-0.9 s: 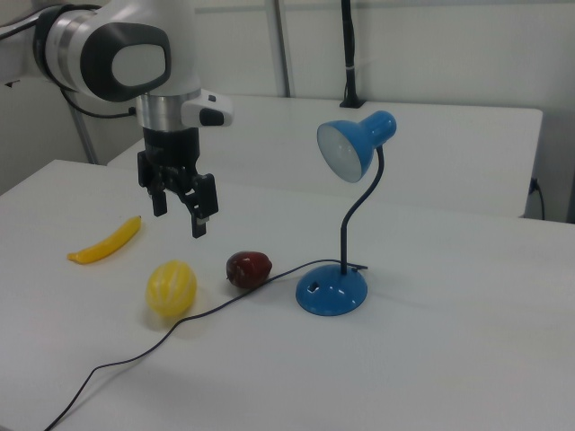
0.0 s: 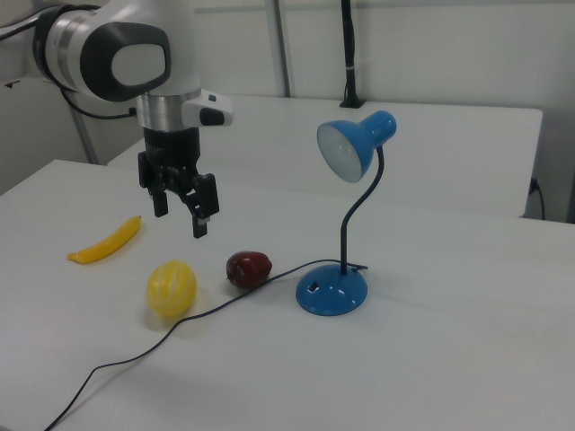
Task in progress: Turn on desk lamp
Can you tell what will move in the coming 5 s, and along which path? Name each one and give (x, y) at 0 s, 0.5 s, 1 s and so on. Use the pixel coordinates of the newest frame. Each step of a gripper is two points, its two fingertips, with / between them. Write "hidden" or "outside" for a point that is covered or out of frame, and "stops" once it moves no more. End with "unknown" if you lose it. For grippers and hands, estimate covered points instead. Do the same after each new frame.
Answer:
gripper: (200, 235)/(165, 216) (200, 235)/(165, 216) (200, 235)/(165, 216) (205, 234)/(169, 215) (216, 229)/(181, 211) (214, 225)/(184, 206) (216, 218)/(188, 199) (250, 227)/(234, 215) (290, 244)/(290, 244) (312, 270)/(312, 269) (317, 279)/(316, 279)

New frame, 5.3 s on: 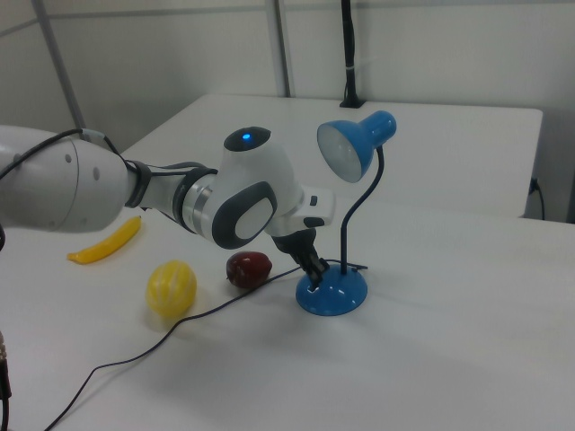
gripper: (318, 282)/(318, 281) (317, 286)/(317, 286) (323, 280)/(322, 280) (323, 279)/(323, 279) (321, 277)/(321, 277) (316, 281)/(316, 280) (316, 281)/(316, 281) (317, 281)/(316, 281) (318, 281)/(317, 281) (315, 281)/(308, 277) (239, 243)/(219, 232)

